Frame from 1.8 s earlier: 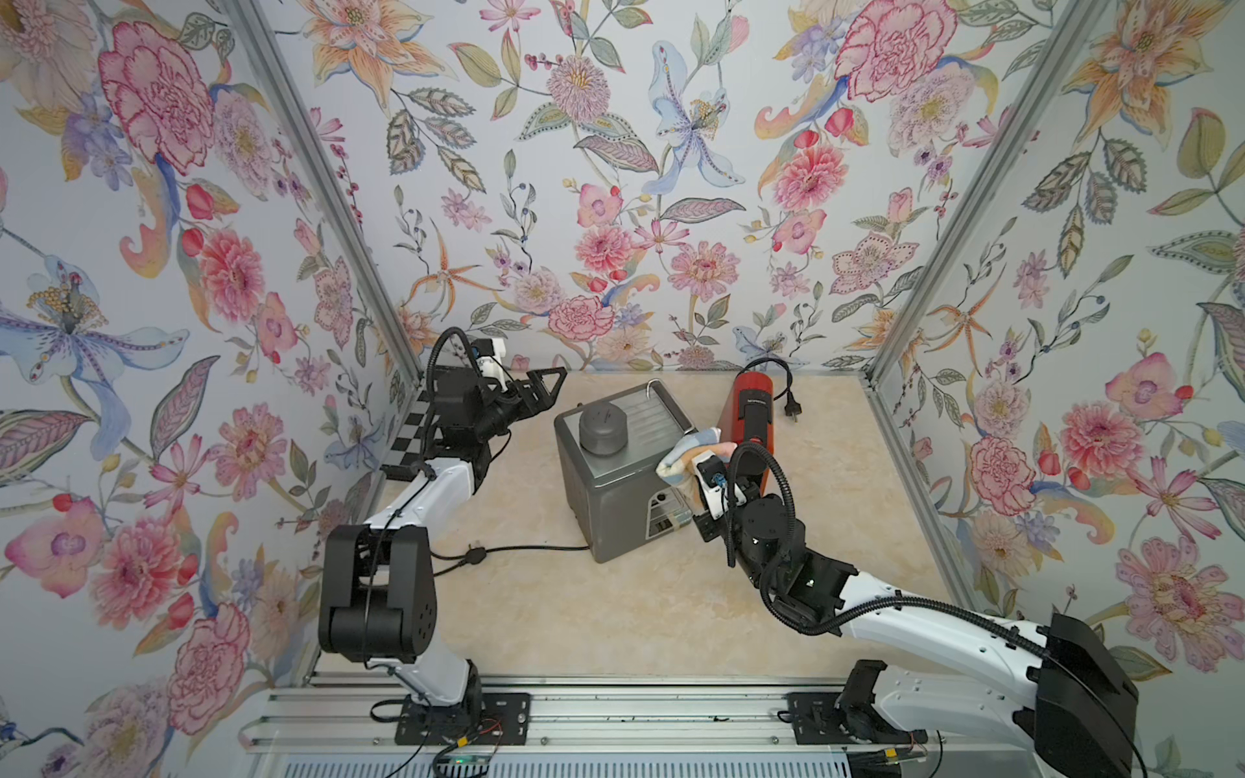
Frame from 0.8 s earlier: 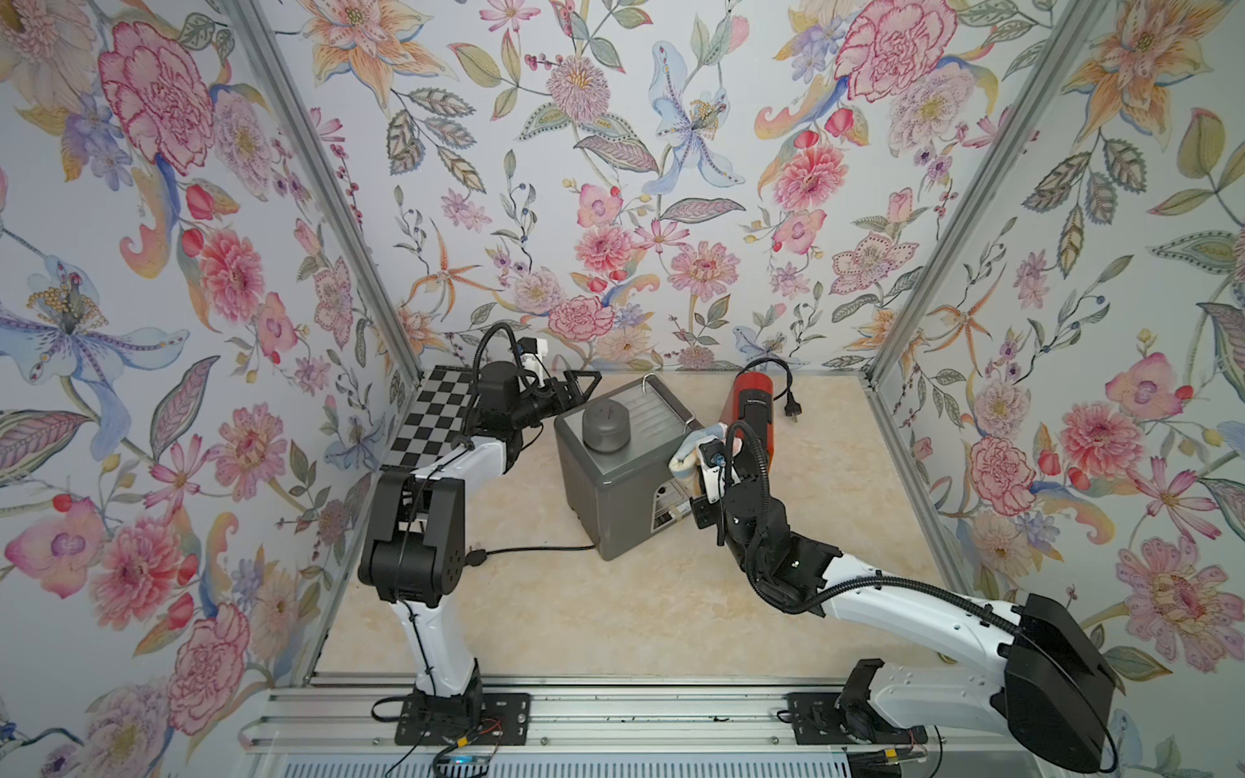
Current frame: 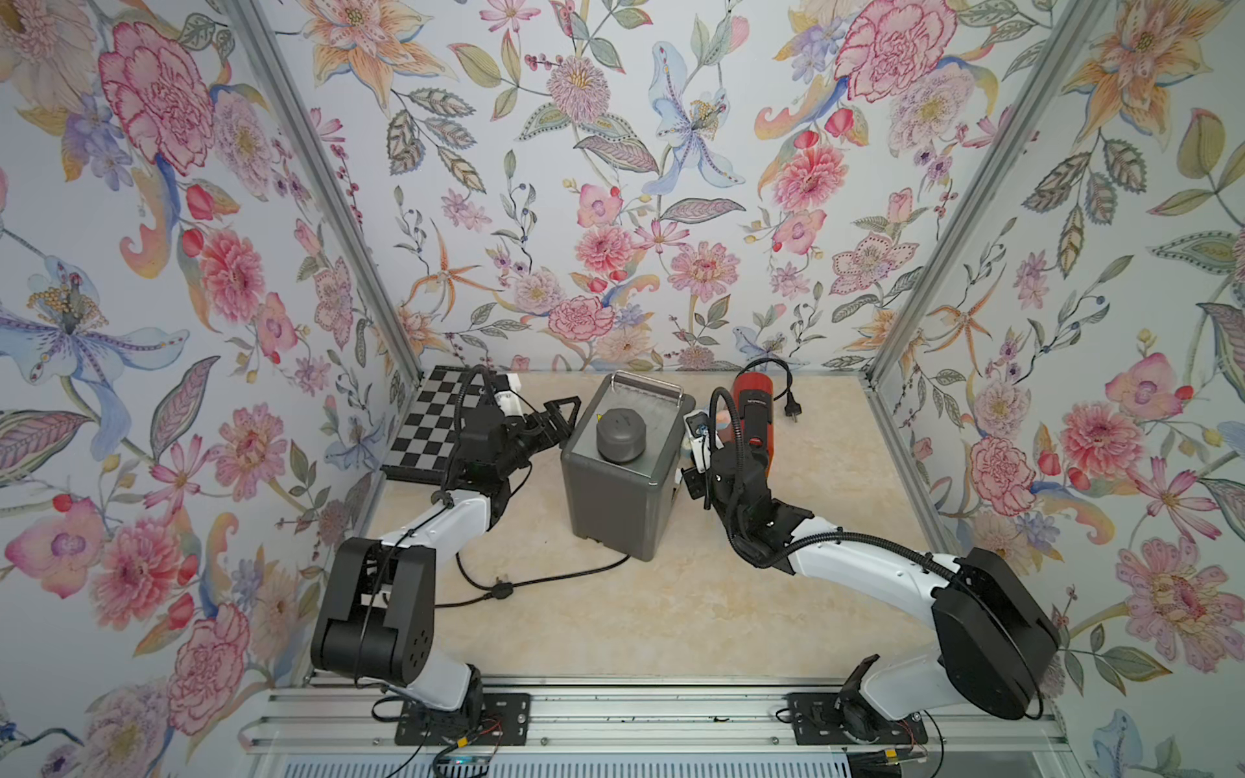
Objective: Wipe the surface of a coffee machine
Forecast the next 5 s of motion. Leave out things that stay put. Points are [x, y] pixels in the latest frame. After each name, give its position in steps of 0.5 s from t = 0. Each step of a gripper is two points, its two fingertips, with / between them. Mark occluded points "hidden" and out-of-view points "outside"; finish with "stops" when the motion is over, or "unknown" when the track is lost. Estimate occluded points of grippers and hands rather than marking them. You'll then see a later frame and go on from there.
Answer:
pastel multicoloured cloth: [693, 445] [697, 421] [700, 411] [718, 394] [663, 457] [612, 476] [625, 506] [626, 513] [621, 476] [625, 450] [582, 446]
left gripper: [580, 399]/[570, 432] [586, 405]/[578, 440] [588, 405]/[580, 440] [592, 408]/[582, 443] [587, 414]/[575, 450] [581, 421]/[568, 457] [558, 418]/[544, 457] [552, 420]/[538, 461] [545, 420]/[533, 463] [541, 421]/[530, 463] [530, 424]/[522, 465]
right gripper: [687, 455]/[698, 449] [691, 431]/[701, 425] [694, 420]/[705, 414] [716, 403]/[728, 398] [666, 467]/[676, 458] [617, 487]/[627, 478] [626, 516]/[636, 506] [624, 521]/[636, 513] [619, 487]/[630, 480] [623, 462]/[635, 456] [585, 459]/[596, 452]

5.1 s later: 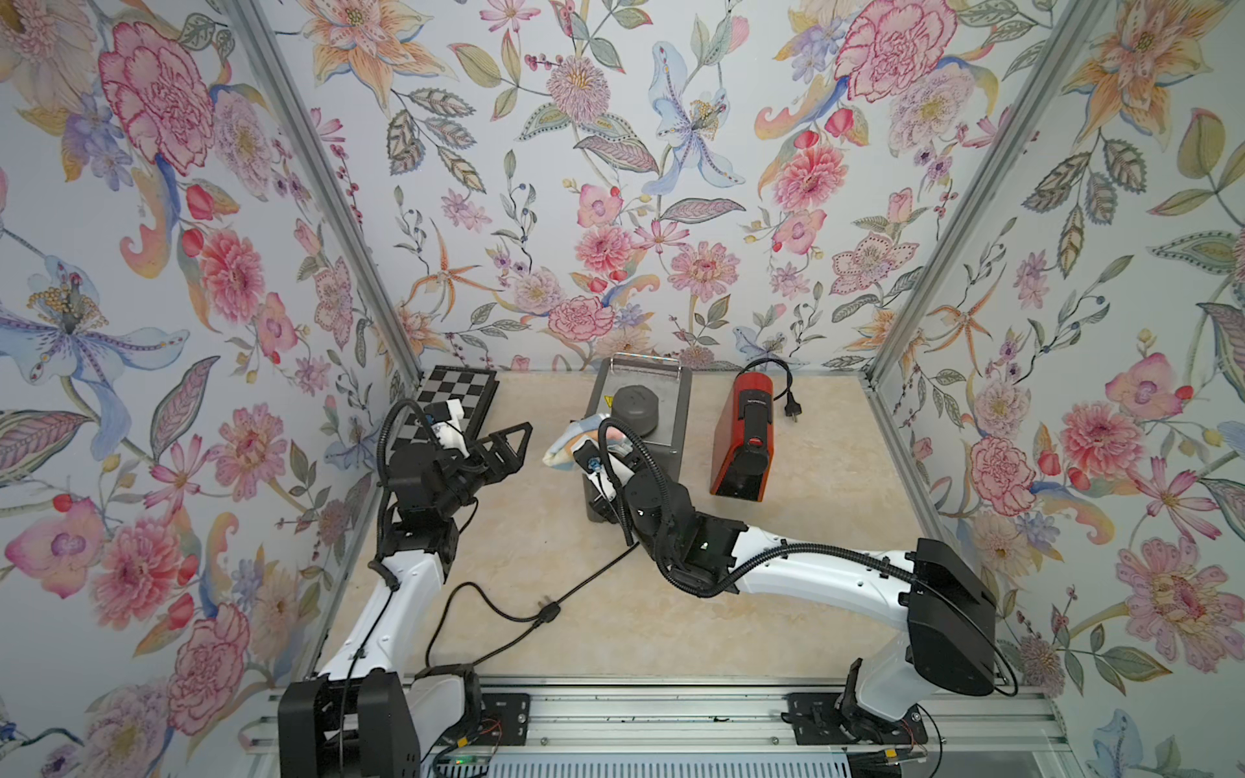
pastel multicoloured cloth: [576, 445] [566, 484] [557, 516] [564, 520] [615, 524] [642, 511] [650, 479] [654, 511] [678, 502] [697, 474] [694, 468]
left gripper: [529, 424]/[521, 465] [520, 428]/[514, 470] [513, 432]/[507, 475] [511, 431]/[506, 474] [510, 428]/[505, 471] [510, 426]/[504, 471] [512, 426]/[504, 471] [513, 426]/[505, 469] [535, 431]/[523, 473] [557, 436]/[543, 478] [565, 435]/[552, 475]
right gripper: [580, 459]/[591, 451] [573, 495]/[583, 486] [567, 524]/[575, 514] [575, 529]/[582, 519] [622, 534]/[631, 524] [648, 521]/[658, 511] [658, 489]/[667, 479] [659, 520]/[669, 511] [684, 511]/[692, 501] [705, 482]/[713, 472] [701, 477]/[709, 468]

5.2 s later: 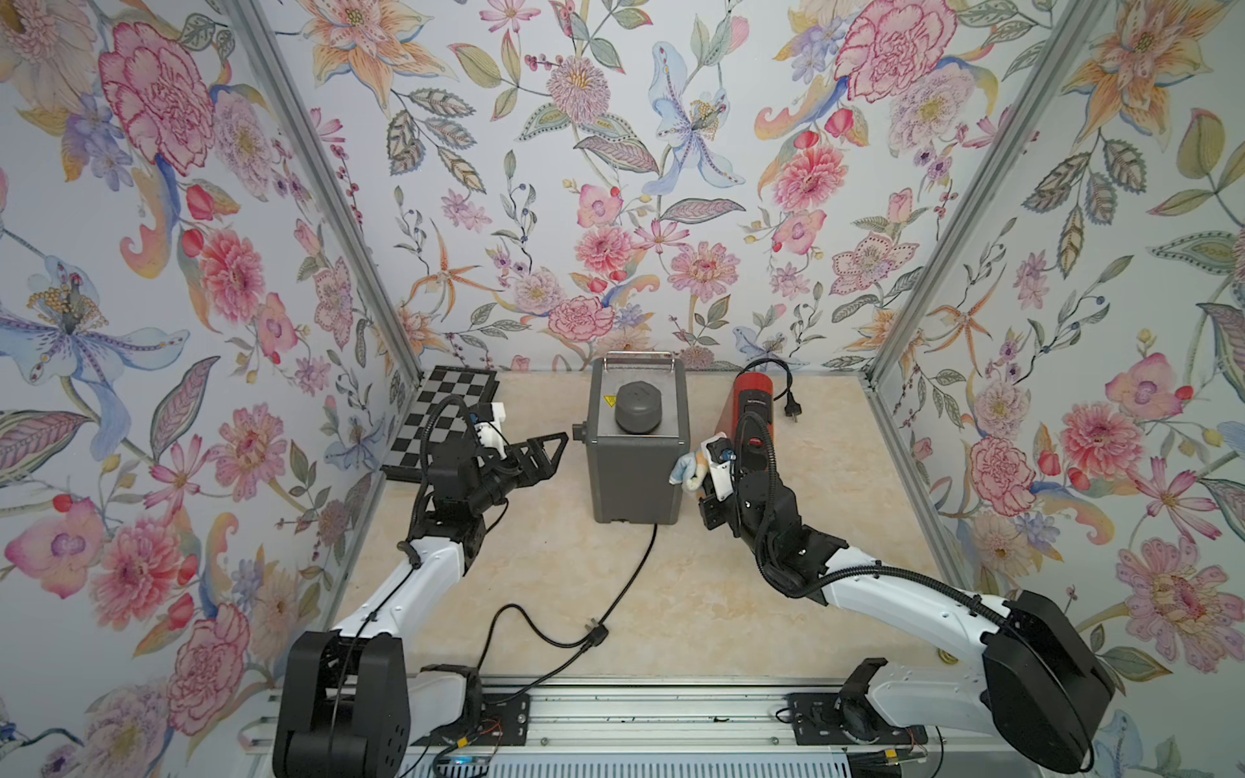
grey coffee machine: [636, 438] [621, 434] [605, 431] [589, 428] stops
pastel multicoloured cloth: [691, 471] [653, 511] [615, 551] [578, 591] [555, 578] [532, 565] [536, 547] [645, 510] [750, 469] [797, 428] [796, 400]
left gripper: [566, 434]/[554, 473] [549, 425]/[538, 466] [531, 416]/[522, 458] [514, 407]/[506, 451] [500, 409]/[494, 452] [487, 412]/[482, 453] [497, 418]/[490, 458] [598, 435]/[579, 480] [687, 450]/[665, 493] [726, 434]/[720, 466] [747, 412]/[741, 442]
right gripper: [696, 480]/[704, 471] [661, 520]/[669, 510] [626, 560]/[633, 548] [591, 599]/[597, 587] [567, 584]/[574, 572] [543, 568]/[550, 557] [545, 550]/[552, 539] [652, 520]/[657, 510] [753, 486]/[757, 476] [798, 447]/[801, 438] [791, 421]/[795, 411]

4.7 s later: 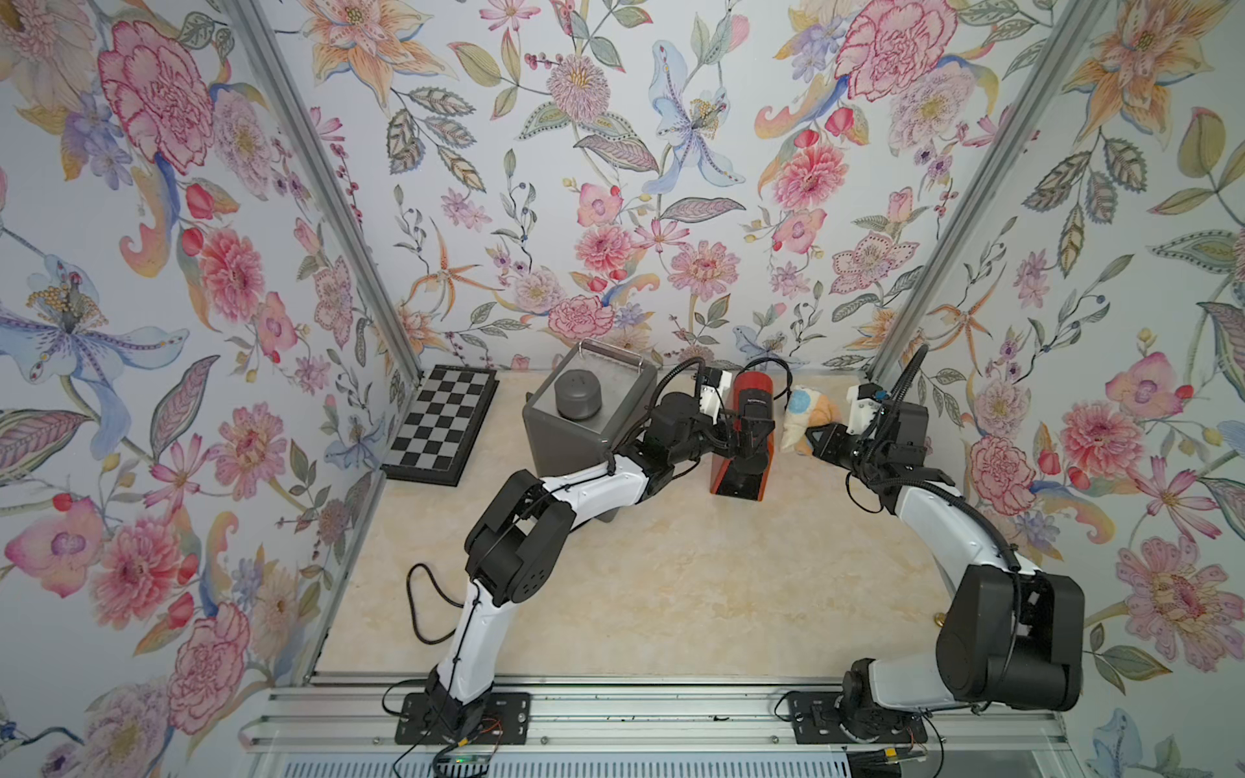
pastel multicoloured cloth: [805, 416] [790, 389] [790, 392] [792, 399] [792, 399] [802, 397] [792, 395] [788, 391] [778, 385] [680, 427] [648, 431]
left gripper: [741, 422]/[735, 453] [751, 405]/[745, 434] [748, 405]/[741, 435] [751, 408]/[743, 440] [747, 424]/[739, 453] [763, 440]/[755, 467] [755, 436]/[745, 467] [747, 438]/[739, 469] [741, 416]/[724, 461] [617, 444]/[617, 480] [543, 438]/[552, 471]
right gripper: [805, 436]/[809, 426] [782, 410]/[786, 401] [780, 416]/[784, 406] [780, 424]/[784, 414] [780, 422]/[784, 412] [790, 420]/[794, 410] [784, 418]/[788, 408] [782, 412]/[786, 403] [776, 405]/[780, 395] [680, 443]/[684, 434] [649, 445]/[653, 435]

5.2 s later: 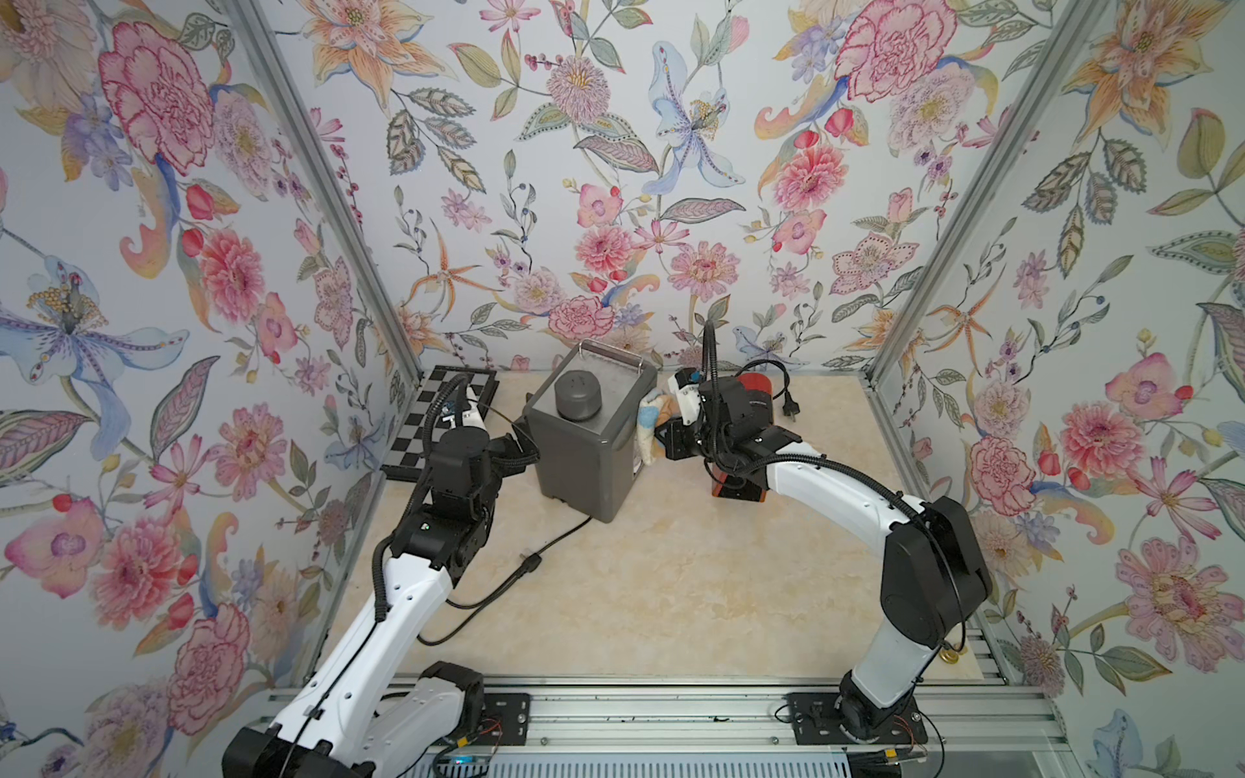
pastel multicoloured cloth: [654, 422] [685, 335] [642, 344] [638, 350] [645, 365] [652, 383] [657, 406] [647, 449] [681, 431] [686, 393] [659, 365]
left gripper: [527, 426]/[537, 459] [552, 461]/[560, 494] [566, 459]/[574, 492] [554, 451]/[562, 484] [531, 431]/[541, 461] [523, 410]/[532, 439] [521, 390]/[529, 417] [520, 370]/[527, 396] [516, 378]/[525, 410] [515, 398]/[527, 433] [521, 423]/[534, 457]
right gripper: [654, 436]/[657, 426] [685, 348]/[689, 338] [648, 364]/[652, 356] [646, 371]/[650, 362] [648, 392]/[652, 382] [649, 408]/[652, 398] [648, 430]/[653, 421] [636, 467]/[642, 457] [676, 444]/[681, 435] [686, 408]/[690, 399] [663, 383]/[667, 374]

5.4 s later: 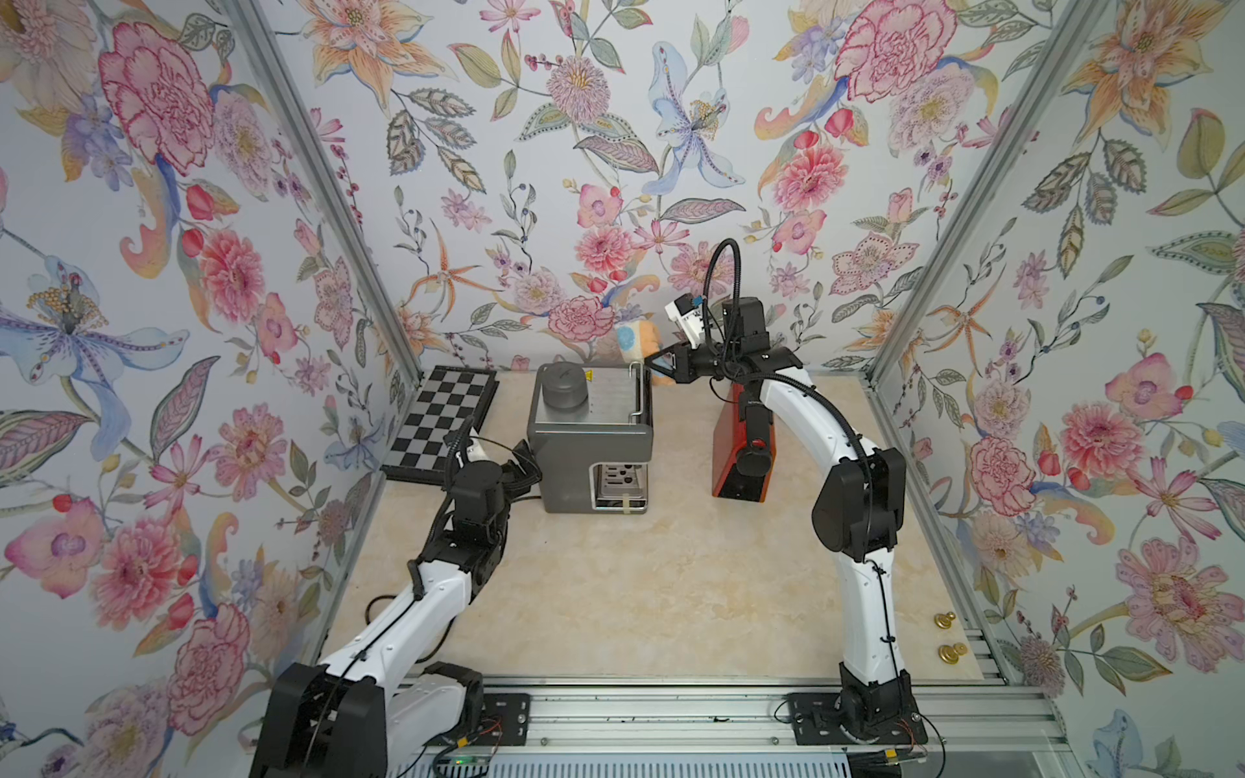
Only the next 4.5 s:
grey coffee machine: [589, 438] [597, 432] [611, 434] [607, 432] [599, 429] [595, 428] [593, 428] [592, 428] [586, 429] [560, 432]
pastel multicoloured cloth: [638, 342] [650, 352] [665, 371] [664, 377] [661, 393] [660, 416] [657, 432] [653, 442] [645, 448] [621, 442]
left gripper: [525, 443]/[539, 477] [537, 436]/[549, 463] [551, 403]/[560, 428] [545, 396]/[555, 422] [538, 386]/[548, 412] [530, 384]/[541, 411] [529, 377]/[539, 407] [531, 368]/[539, 403] [531, 361]/[538, 399] [523, 368]/[533, 403]
right gripper: [644, 362]/[648, 354] [659, 375]/[663, 366] [661, 397]/[665, 387] [657, 403]/[662, 393] [651, 416]/[657, 406] [649, 434]/[654, 424] [646, 446]/[651, 437] [643, 454]/[647, 445] [635, 460]/[639, 451] [611, 457]/[615, 447]

